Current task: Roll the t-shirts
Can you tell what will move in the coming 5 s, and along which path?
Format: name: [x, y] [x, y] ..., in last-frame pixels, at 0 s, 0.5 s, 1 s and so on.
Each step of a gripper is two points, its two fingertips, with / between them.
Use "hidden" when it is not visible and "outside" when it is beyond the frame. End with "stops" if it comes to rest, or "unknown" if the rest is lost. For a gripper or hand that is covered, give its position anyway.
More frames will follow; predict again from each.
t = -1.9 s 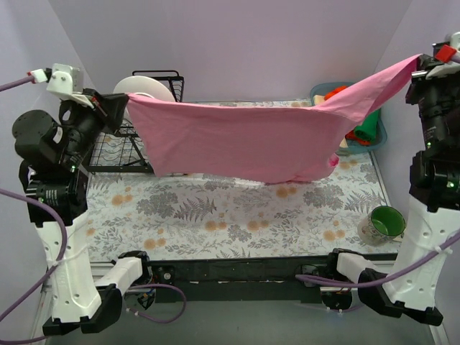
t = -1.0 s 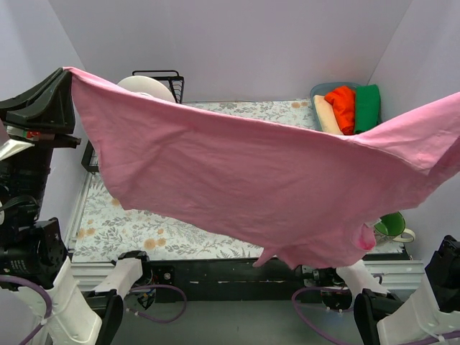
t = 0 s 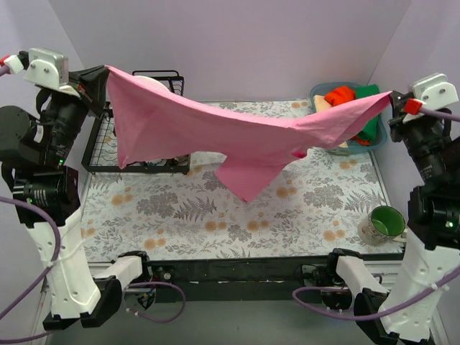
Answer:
pink t-shirt: [225, 136] [233, 179] [225, 211] [244, 212] [254, 205] [257, 199] [261, 196] stops
robot's left gripper: [102, 64]/[105, 65] [56, 98]/[60, 99] [98, 45]/[101, 46] [222, 106]/[222, 106] [228, 102]/[229, 103] [229, 97]/[230, 97] [231, 99]/[232, 100] [230, 97]/[231, 98] [232, 100]/[233, 101] [238, 101]/[239, 102] [237, 107]/[238, 108]
robot's right gripper: [394, 90]/[394, 90] [445, 145]/[445, 145] [438, 89]/[438, 89] [346, 151]/[346, 151] [352, 136]/[352, 136] [360, 136]/[360, 136] [363, 136]/[363, 136] [357, 145]/[357, 145] [380, 157]/[380, 157] [381, 149]/[381, 149] [362, 167]/[362, 167]

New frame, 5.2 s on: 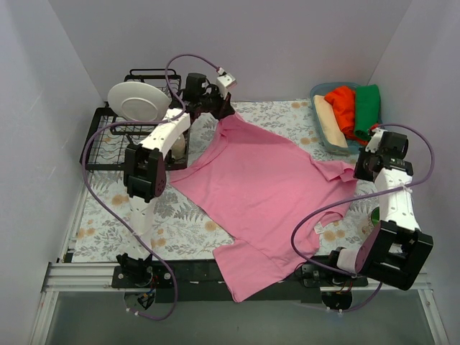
white plate: [140, 103] [139, 101] [138, 100] [134, 101] [129, 101] [127, 102] [126, 102] [127, 100] [129, 99] stops
robot's left gripper: [234, 111]/[234, 112] [227, 103]/[227, 104] [236, 109]/[237, 110] [217, 106]/[218, 107] [220, 118]/[220, 119] [213, 130]/[213, 131] [212, 127]/[211, 129] [209, 122]/[209, 123] [210, 117]/[210, 118] [204, 135]/[204, 136] [206, 139]/[200, 152]
robot's right gripper: [356, 174]/[356, 174] [355, 177]/[355, 177] [358, 168]/[358, 168] [341, 183]/[341, 183] [329, 185]/[329, 185] [317, 189]/[317, 189] [316, 204]/[316, 204] [311, 214]/[311, 214] [304, 217]/[304, 217] [299, 218]/[299, 218] [301, 193]/[314, 196]

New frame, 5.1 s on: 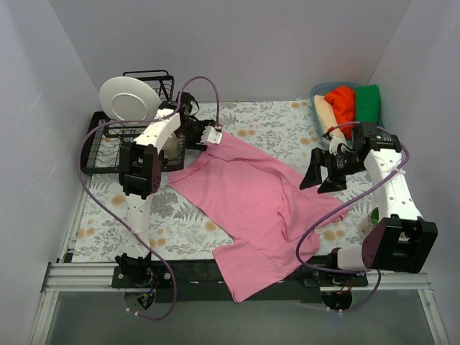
pink t-shirt: [256, 206] [256, 206] [256, 206] [259, 198] [262, 190] [265, 183] [268, 175] [271, 167] [274, 160] [277, 152] [280, 144]
robot's left gripper: [207, 136]/[202, 150] [225, 111]/[233, 126] [234, 121]/[244, 132] [232, 128]/[242, 139] [230, 116]/[242, 128] [223, 113]/[240, 121] [215, 126]/[229, 132] [213, 127]/[227, 132] stops
robot's right gripper: [300, 187]/[317, 191] [329, 181]/[347, 175] [343, 200]/[354, 194] [343, 208]/[351, 204] [347, 212]/[347, 212] [362, 187]/[362, 187] stops

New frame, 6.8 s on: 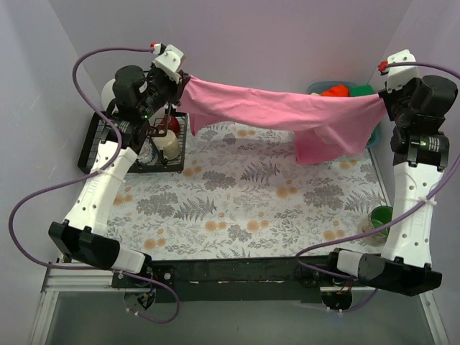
pink t-shirt: [291, 116] [290, 121] [289, 125] [288, 130] [287, 134] [286, 138] [284, 143] [283, 147] [282, 152] [281, 156] [280, 160]
cream mug: [168, 145] [168, 144] [168, 143] [167, 142] [167, 141] [167, 140] [166, 139] [166, 138] stops
red cup: [169, 125] [168, 124] [167, 124] [166, 123] [165, 123] [164, 122] [163, 121] [162, 121] stops
robot's left gripper: [187, 74]/[189, 75] [149, 89]/[151, 90] [131, 104]/[134, 105] [111, 136]/[113, 137] [142, 136]/[144, 137] [191, 160]/[192, 161] [200, 128]/[201, 129] [203, 134]/[204, 134] [203, 132]/[204, 132] [196, 127]/[207, 134] [186, 124]/[200, 133]
robot's right gripper: [401, 93]/[401, 93] [409, 101]/[409, 101] [405, 111]/[405, 111] [414, 153]/[414, 153] [385, 153]/[385, 153] [343, 173]/[343, 173] [347, 157]/[347, 157] [353, 157]/[353, 157] [357, 160]/[357, 160] [355, 159]/[365, 156] [354, 152]/[368, 147]

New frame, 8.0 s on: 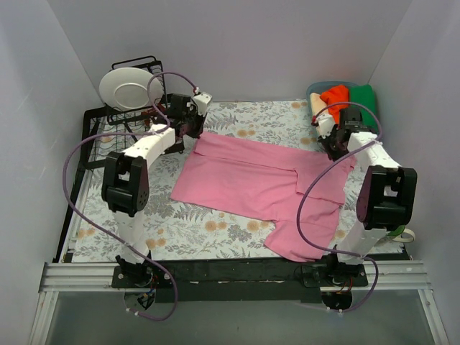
pink t-shirt: [273, 187] [272, 186] [271, 185] [270, 184] [269, 183] [268, 182] [265, 182] [262, 181] stops
robot's left gripper: [201, 131]/[203, 132] [206, 141]/[207, 141] [207, 135]/[208, 135] [209, 128]/[210, 129] [209, 129]/[210, 129] [204, 127]/[205, 127] [200, 120]/[203, 121] [221, 114]/[233, 123] [236, 182]/[242, 192] [272, 234]/[269, 251] [291, 248]/[288, 261]
robot's right gripper: [331, 158]/[331, 158] [343, 162]/[343, 162] [346, 172]/[346, 172] [347, 172]/[347, 172] [347, 173]/[347, 173] [344, 178]/[345, 178] [339, 179]/[340, 179] [329, 184]/[334, 176] [311, 198]/[313, 189] [312, 185]/[319, 179] [325, 184]/[334, 179]

